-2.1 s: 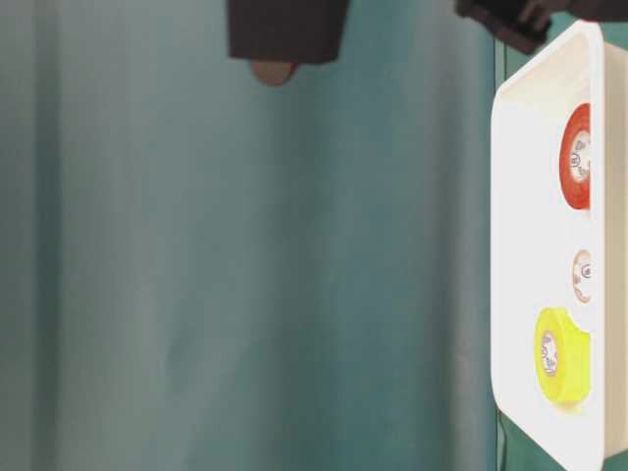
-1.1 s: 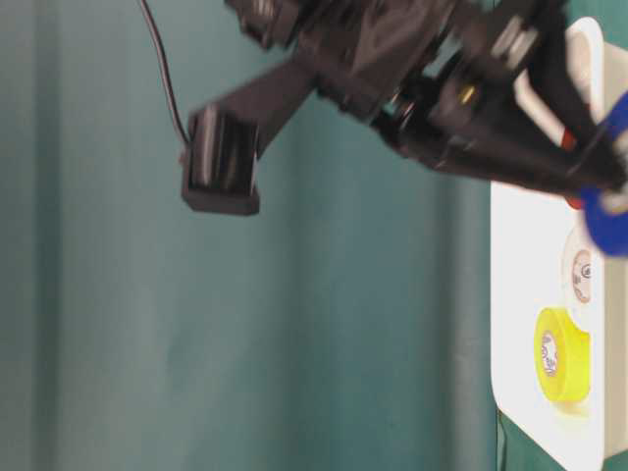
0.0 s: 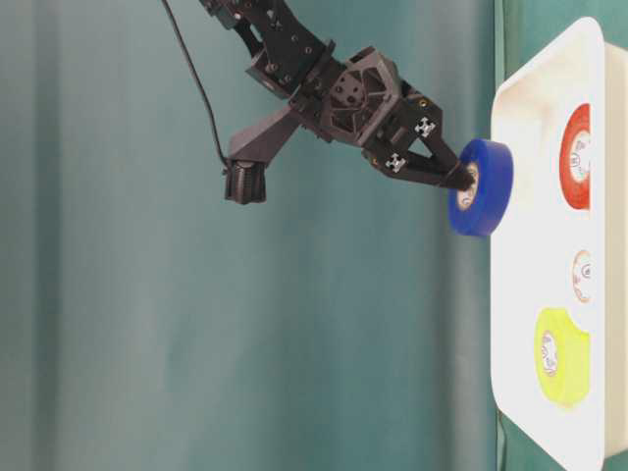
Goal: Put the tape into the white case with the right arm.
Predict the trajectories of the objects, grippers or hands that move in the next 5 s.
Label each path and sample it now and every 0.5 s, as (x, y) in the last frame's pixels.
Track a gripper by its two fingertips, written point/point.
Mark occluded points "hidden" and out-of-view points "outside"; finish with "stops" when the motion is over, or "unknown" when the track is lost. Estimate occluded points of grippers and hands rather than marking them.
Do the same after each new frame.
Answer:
blue tape roll: (481, 187) (514, 178) (551, 168) (551, 168) (551, 168) (551, 168) (551, 168) (551, 168) hidden (551, 168) hidden
robot's right gripper: (468, 185)/(466, 181) (491, 172)/(487, 165) (517, 153)/(496, 126) (507, 19)/(485, 4) outside outside outside outside outside outside outside

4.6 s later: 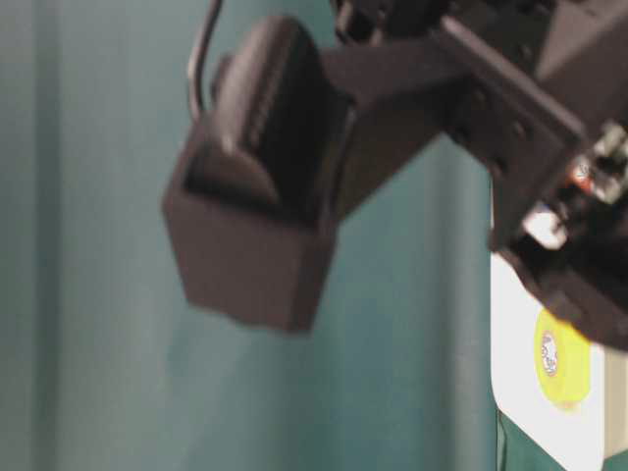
black tape roll: hidden hidden hidden hidden hidden hidden hidden hidden (514, 353) (494, 301) (485, 264)
robot's right gripper: outside outside outside outside outside outside outside (574, 401)/(567, 395) (492, 346)/(489, 340) (469, 314)/(467, 308) (471, 254)/(469, 249)

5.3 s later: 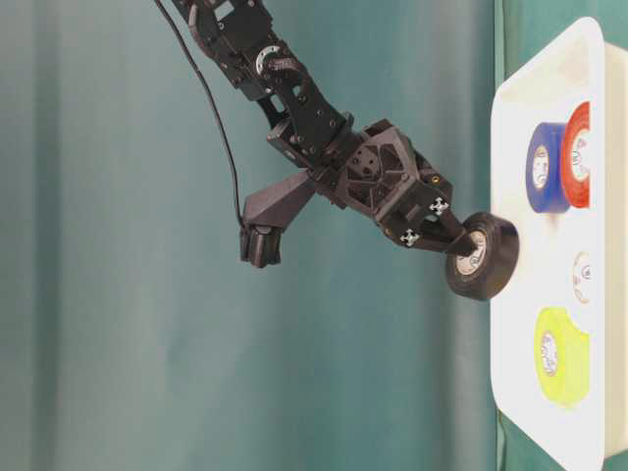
black tape roll: (482, 256) (536, 263) (552, 260) stops
robot's right gripper: (470, 254)/(468, 249) (480, 263)/(468, 236) (499, 227)/(484, 199) (490, 105)/(476, 87) outside outside outside outside outside outside outside

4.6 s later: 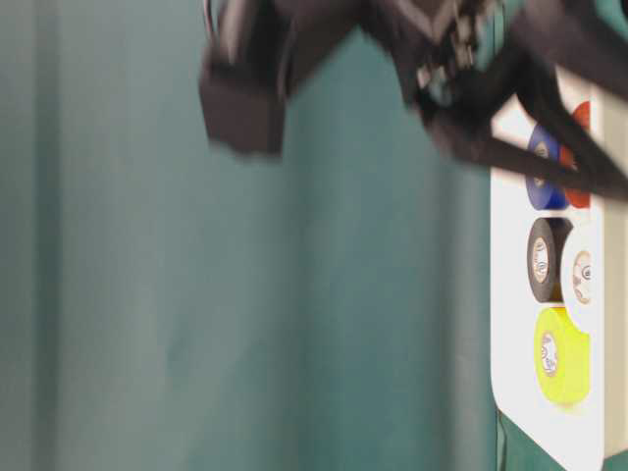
teal tape roll: hidden hidden hidden hidden hidden hidden hidden hidden hidden (518, 457) (520, 401)
robot's right gripper: outside outside outside outside outside outside outside outside outside (493, 468)/(489, 460) (494, 374)/(490, 367)

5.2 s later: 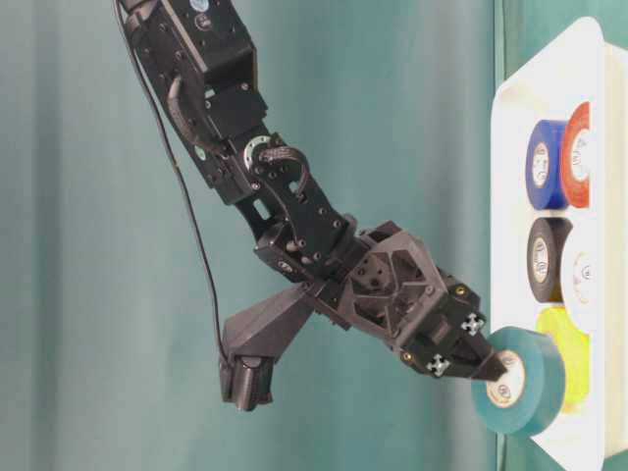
teal tape roll: (518, 382) (558, 383) (569, 383) (575, 384) stops
robot's right gripper: (496, 379)/(492, 372) (501, 393)/(485, 365) (525, 353)/(494, 314) (470, 207)/(450, 191) (455, 6)/(445, 31) outside outside outside outside stops

